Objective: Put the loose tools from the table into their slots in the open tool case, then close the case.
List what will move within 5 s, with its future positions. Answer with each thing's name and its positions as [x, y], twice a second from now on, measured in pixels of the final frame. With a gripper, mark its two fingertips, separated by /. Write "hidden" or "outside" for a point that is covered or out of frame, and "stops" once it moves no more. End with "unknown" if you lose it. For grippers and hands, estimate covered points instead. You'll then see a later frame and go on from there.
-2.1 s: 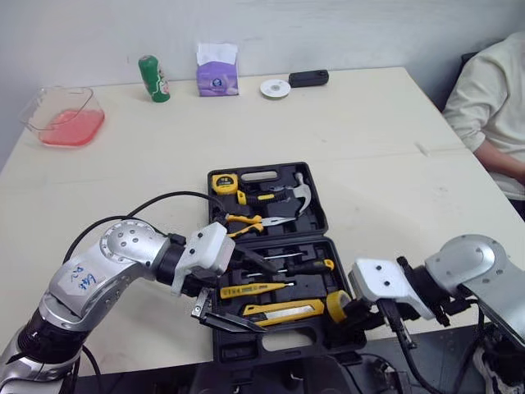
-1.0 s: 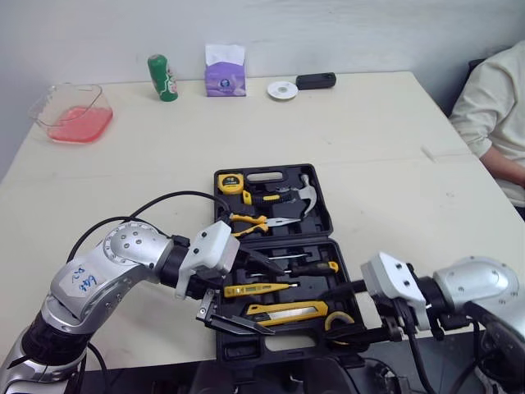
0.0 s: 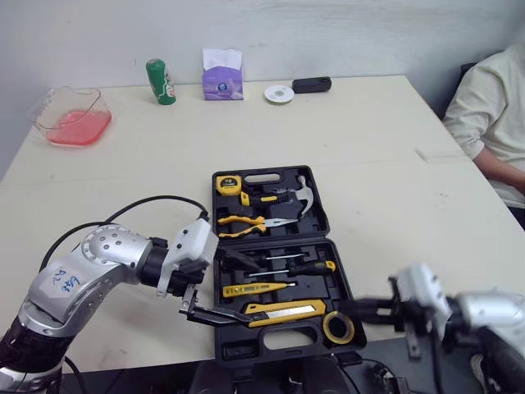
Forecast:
yellow tape roll: [339, 328] [339, 328] [341, 323] [340, 314] [339, 314] [337, 313] [336, 312] [330, 295] [321, 265] hidden hidden
black plastic tool case: [282, 262] [282, 262] [285, 259] [286, 251] [285, 251] [284, 250] [281, 249] [280, 224] [281, 190] [284, 216] [287, 245]
left gripper: [261, 268]/[253, 319] [197, 250]/[201, 263] [224, 242]/[221, 250] [226, 233]/[223, 242] [228, 224]/[226, 232] [231, 215]/[229, 221] [231, 211]/[229, 217] [228, 193]/[226, 199] [224, 168]/[223, 174] [191, 180]/[200, 193] [153, 193]/[173, 215]
right gripper: [337, 305]/[338, 311] [351, 238]/[350, 242] [333, 232]/[335, 238] [335, 227]/[336, 231] [327, 218]/[328, 224] [319, 210]/[320, 216] [320, 204]/[321, 210] [328, 188]/[328, 193] [334, 171]/[333, 176] [359, 207]/[356, 230] [388, 247]/[381, 290]

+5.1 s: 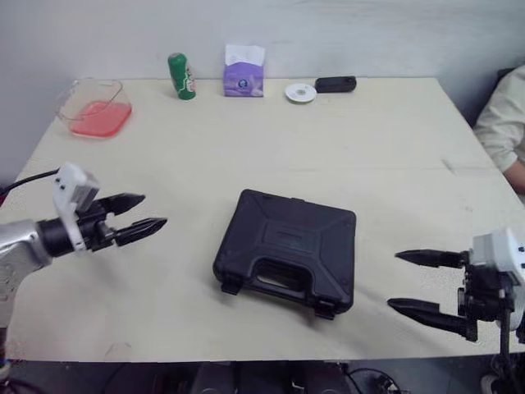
black plastic tool case: [287, 251] [314, 244] [306, 244] [319, 241] [330, 238] [330, 238] [329, 238] [324, 236] stops
left gripper: [146, 196]/[167, 219] [230, 166]/[242, 191] [263, 172]/[264, 176] [263, 189]/[263, 194] [281, 202]/[281, 207] [359, 204]/[360, 208] [371, 227]/[368, 231] [374, 227]/[370, 231] [379, 231]/[375, 235] [329, 226]/[326, 231] [305, 261]/[302, 266]
right gripper: [394, 255]/[386, 302] [364, 292]/[358, 346] [353, 318]/[353, 323] [369, 291]/[368, 296] [386, 269]/[385, 273] [404, 268]/[401, 272] [393, 258]/[391, 262] [390, 251]/[388, 255] [382, 238]/[381, 243] [362, 271]/[361, 276] [331, 302]/[330, 307]

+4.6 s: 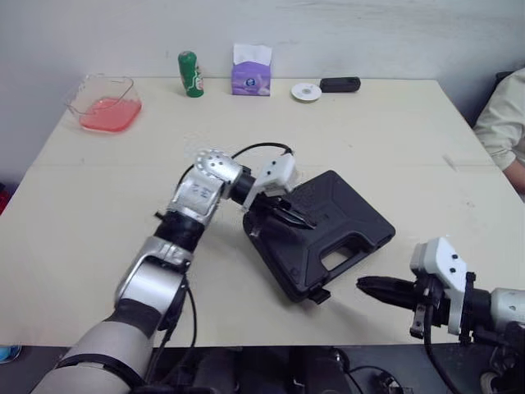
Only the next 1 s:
left gripper: [317, 224]/[314, 229] [303, 270]/[299, 276] [306, 268]/[303, 273]
right gripper: [358, 280]/[356, 285] [324, 307]/[323, 312] [319, 291]/[318, 295]

